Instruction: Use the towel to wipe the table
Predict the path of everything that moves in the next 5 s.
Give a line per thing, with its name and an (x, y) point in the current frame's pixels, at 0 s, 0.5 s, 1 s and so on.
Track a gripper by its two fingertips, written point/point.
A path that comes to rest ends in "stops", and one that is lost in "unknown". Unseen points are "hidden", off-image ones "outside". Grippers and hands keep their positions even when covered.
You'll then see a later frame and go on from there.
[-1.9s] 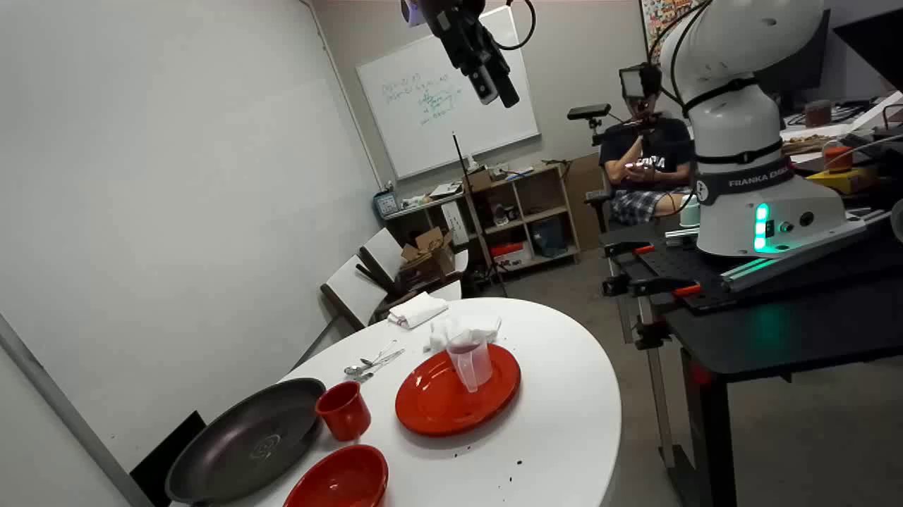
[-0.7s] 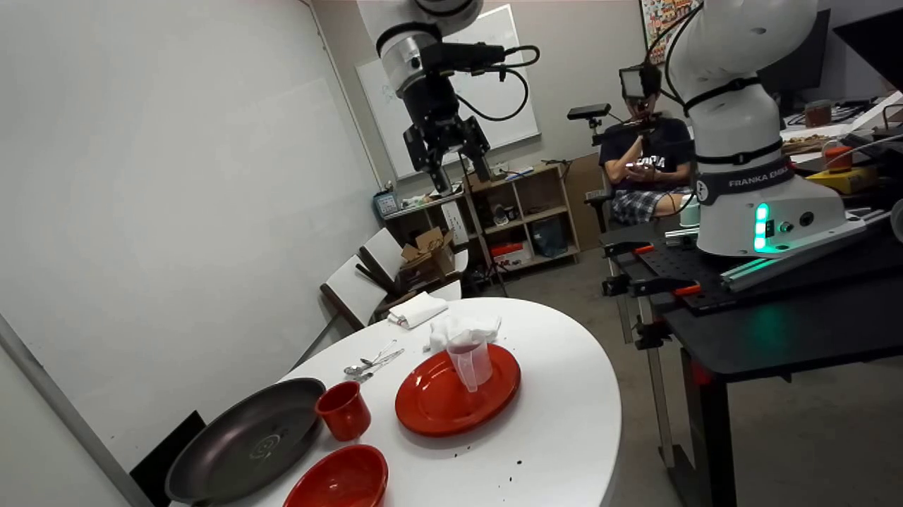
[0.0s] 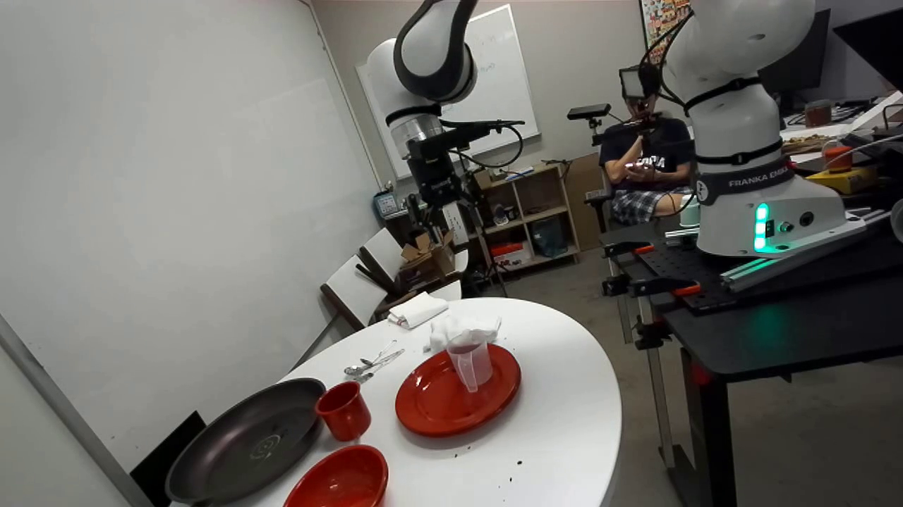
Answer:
gripper: (477, 228)/(440, 246) (480, 251)/(446, 271) (470, 268)/(437, 288) (463, 273)/(430, 294) (459, 276)/(427, 296) (458, 275)/(426, 295) (453, 271)/(421, 290) (462, 286)/(431, 304) (469, 301)/(438, 319) (470, 316)/(439, 333) (468, 327)/(438, 344)

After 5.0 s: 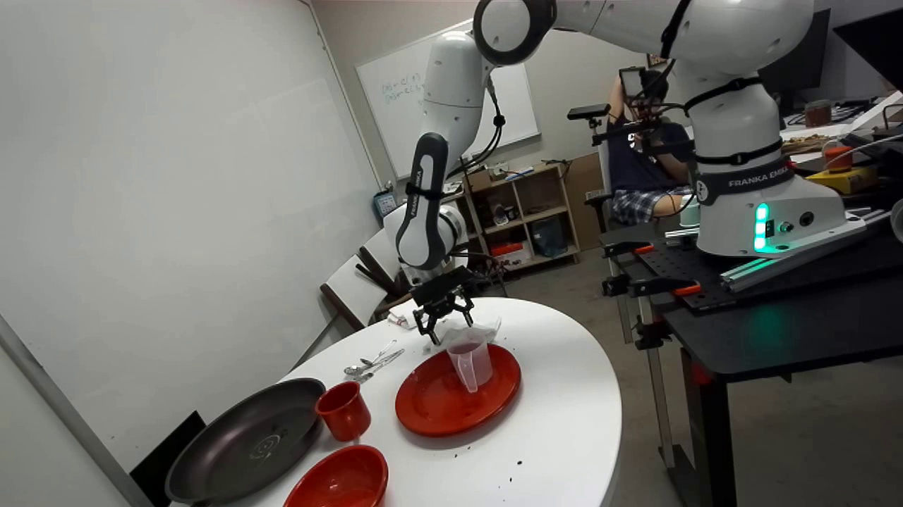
crumpled white towel: (463, 334) (462, 335) (462, 335) (465, 332) (469, 327) (476, 325) (479, 327) (474, 332) (456, 347) (451, 348) (445, 344)
gripper: (468, 327)/(438, 344) (460, 340)/(440, 351) (453, 346)/(447, 350) (453, 346)/(453, 346) (457, 340)/(457, 340) (465, 339)/(465, 339) (472, 343)/(472, 343) (463, 350)/(463, 350) (441, 367)/(441, 367) (436, 367)/(436, 367) (432, 362)/(432, 362)

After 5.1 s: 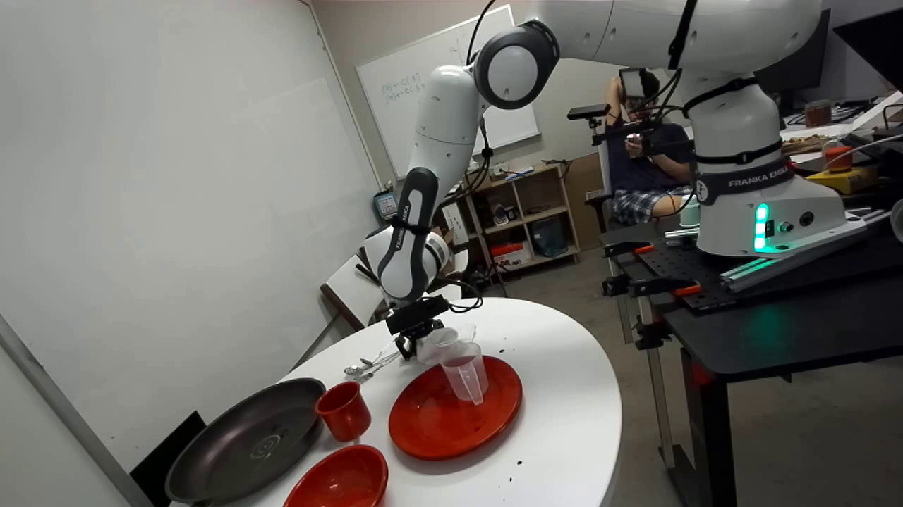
crumpled white towel: (443, 344) (438, 341) (440, 338) (447, 334) (452, 338) (456, 343) (452, 338) (449, 332) (454, 333) (460, 335) (467, 337)
gripper: (430, 361)/(430, 361) (425, 357)/(425, 357) (428, 351)/(428, 351) (435, 348)/(435, 348) (448, 357)/(448, 357) (446, 362)/(446, 362) (440, 353)/(440, 353) (437, 345)/(437, 345) (444, 339)/(444, 339) (458, 337)/(458, 337) (455, 356)/(455, 356)

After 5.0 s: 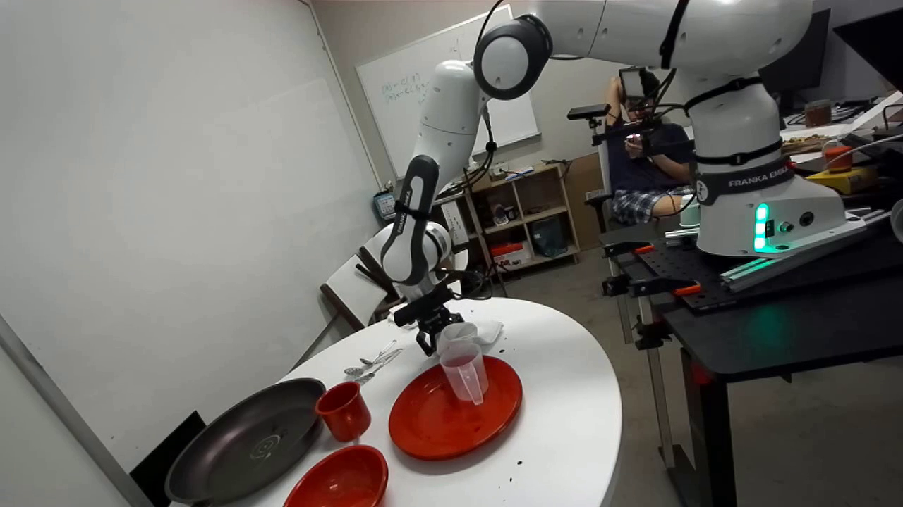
crumpled white towel: (467, 337) (463, 342) (457, 334) (453, 331) (460, 327) (468, 323) (477, 324) (491, 323) (503, 324) (504, 333) (505, 334)
gripper: (455, 356)/(455, 356) (450, 363)/(450, 363) (447, 351)/(447, 351) (443, 344)/(443, 344) (448, 340)/(448, 340) (458, 337)/(458, 337) (467, 339)/(467, 339) (479, 339)/(479, 339) (493, 340)/(493, 340) (492, 353)/(492, 353) (493, 353)/(493, 353)

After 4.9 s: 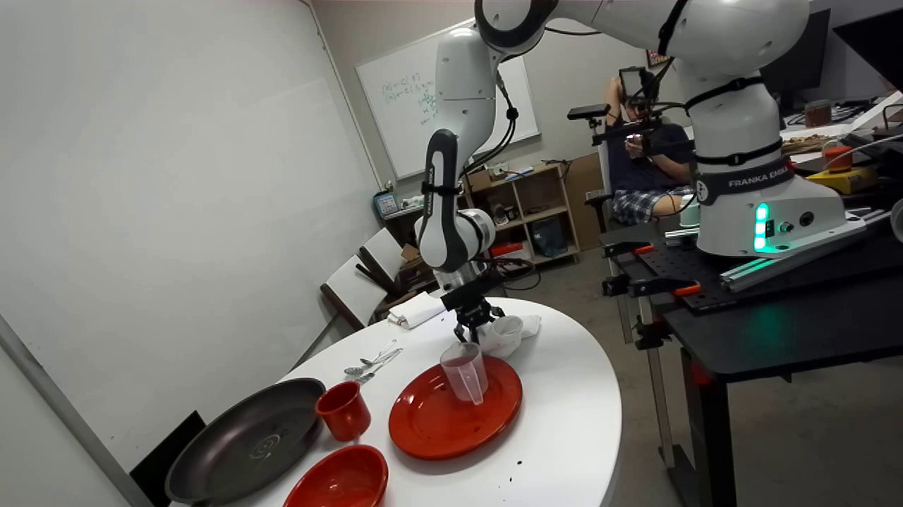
crumpled white towel: (505, 335) (503, 331) (494, 331) (493, 330) (508, 324) (523, 321) (524, 328) (521, 334) (516, 332) (509, 328) (499, 327)
gripper: (493, 354)/(493, 354) (489, 347)/(489, 347) (479, 345)/(479, 345) (474, 346)/(474, 346) (496, 339)/(496, 339) (515, 336)/(515, 336) (515, 347)/(515, 347) (509, 357)/(509, 357) (506, 352)/(506, 352) (498, 344)/(498, 344) (482, 341)/(482, 341)

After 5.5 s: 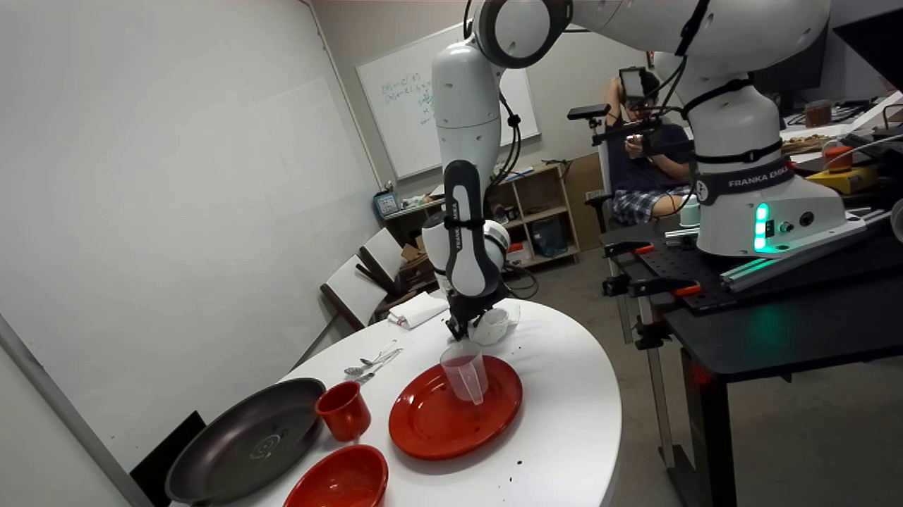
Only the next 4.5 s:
crumpled white towel: (490, 327) (499, 329) (508, 331) (509, 332) (510, 334) (509, 337) (497, 338) (480, 338) (466, 339) (463, 340)
gripper: (475, 340)/(475, 340) (482, 343)/(482, 343) (496, 348)/(496, 348) (508, 348)/(508, 348) (511, 349)/(511, 349) (495, 358)/(495, 358) (481, 360)/(481, 360) (464, 359)/(464, 359) (450, 357)/(450, 357) (449, 358)/(449, 358)

